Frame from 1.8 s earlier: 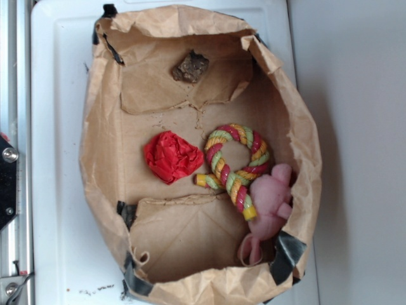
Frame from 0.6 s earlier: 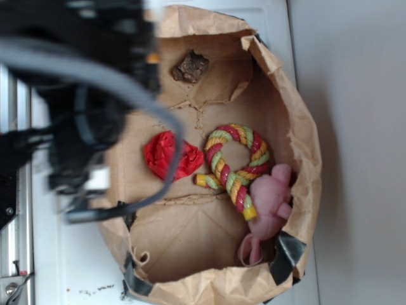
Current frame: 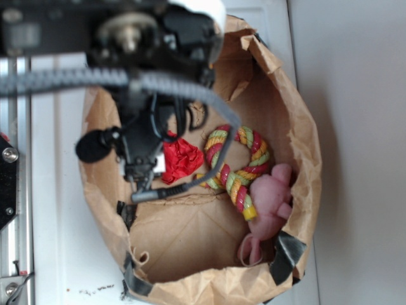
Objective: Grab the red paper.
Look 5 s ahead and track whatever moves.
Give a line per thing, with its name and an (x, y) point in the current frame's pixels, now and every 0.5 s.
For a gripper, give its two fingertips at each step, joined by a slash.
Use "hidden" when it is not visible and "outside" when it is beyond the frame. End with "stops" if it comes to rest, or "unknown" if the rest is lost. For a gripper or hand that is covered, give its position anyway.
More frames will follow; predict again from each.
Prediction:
crumpled red paper: (173, 156) (173, 156) (173, 156) (173, 156) (173, 156) hidden hidden hidden (164, 156) (156, 152) (155, 151)
black robot gripper: (159, 70)/(154, 158) (167, 70)/(161, 157) (168, 70)/(163, 156) (174, 82)/(170, 164) (180, 94)/(176, 172) (175, 104)/(171, 182) (161, 113)/(159, 193) (166, 121)/(160, 198) (172, 129)/(161, 204) (197, 130)/(177, 202) (208, 129)/(187, 200)

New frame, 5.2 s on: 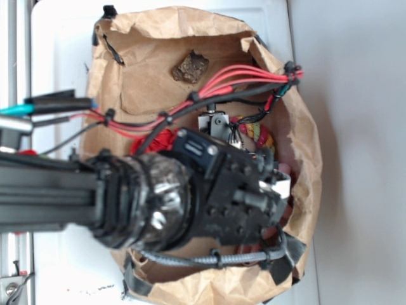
crumpled red paper: (155, 151) (152, 146) (154, 141) (157, 137) (157, 140) hidden (150, 139) hidden hidden hidden hidden
black robot gripper: (209, 128)/(188, 200) (152, 124)/(140, 203) (148, 115)/(140, 198) (144, 107)/(140, 192) (147, 101)/(143, 185) (154, 100)/(151, 180) (159, 99)/(155, 177) (156, 109)/(154, 166) (151, 121)/(152, 156) (156, 122)/(157, 157) (164, 122)/(166, 159)

